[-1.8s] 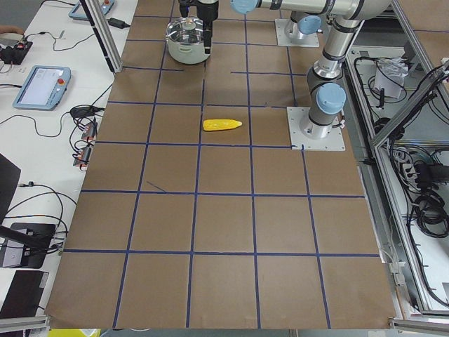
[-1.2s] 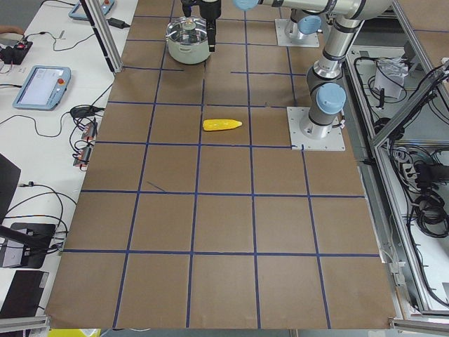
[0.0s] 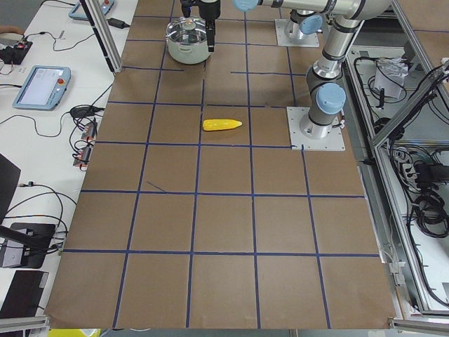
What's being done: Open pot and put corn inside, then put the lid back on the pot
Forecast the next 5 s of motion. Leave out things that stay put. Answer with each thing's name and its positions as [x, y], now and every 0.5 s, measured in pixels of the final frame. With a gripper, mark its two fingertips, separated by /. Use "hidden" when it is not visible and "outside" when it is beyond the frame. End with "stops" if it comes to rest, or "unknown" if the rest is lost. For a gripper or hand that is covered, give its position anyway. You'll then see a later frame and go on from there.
glass pot lid: [188, 29] [188, 29] [188, 29] [188, 27] [189, 26] [189, 23] [198, 1] [220, 0] stops
robot's left gripper: [211, 51]/[211, 37] [212, 54]/[212, 39] [211, 53]/[211, 39] [211, 54]/[210, 40] [211, 54]/[210, 40] [210, 53]/[210, 39] [209, 67]/[210, 52] [207, 108]/[207, 93] [209, 124]/[209, 109] [214, 129]/[214, 116] [215, 129]/[215, 120]
robot's right gripper: [187, 14]/[185, 5] [187, 21]/[185, 13] [188, 25]/[185, 16] [188, 26]/[186, 18] [188, 26]/[187, 21] [191, 15]/[189, 10] outside outside outside stops

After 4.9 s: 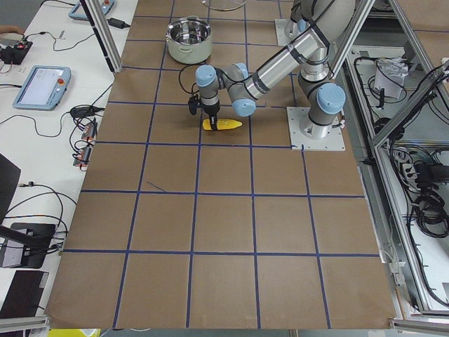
yellow corn cob: [222, 125] [214, 101] [206, 76] [199, 56] [191, 38] [188, 32] [188, 34] stops
robot's left gripper: [215, 130]/[215, 120] [210, 113]/[210, 109] [199, 75]/[199, 72] [192, 48]/[192, 45] [183, 34]/[183, 30] [181, 30]/[181, 27] [180, 33]/[181, 27] [178, 35]/[179, 23] [174, 46]/[177, 33] [194, 68]/[196, 54] [205, 63]/[206, 49]
robot's right gripper: outside outside outside outside outside outside outside outside outside outside [192, 7]/[190, 2]

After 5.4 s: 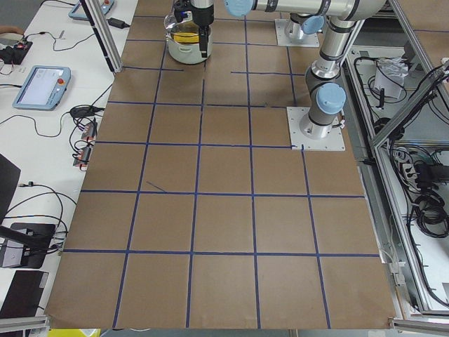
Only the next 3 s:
robot's right gripper: [187, 17]/[185, 12] [187, 22]/[185, 17] [188, 24]/[186, 19] [188, 24]/[186, 19] [188, 24]/[185, 18] [188, 18]/[185, 11] outside

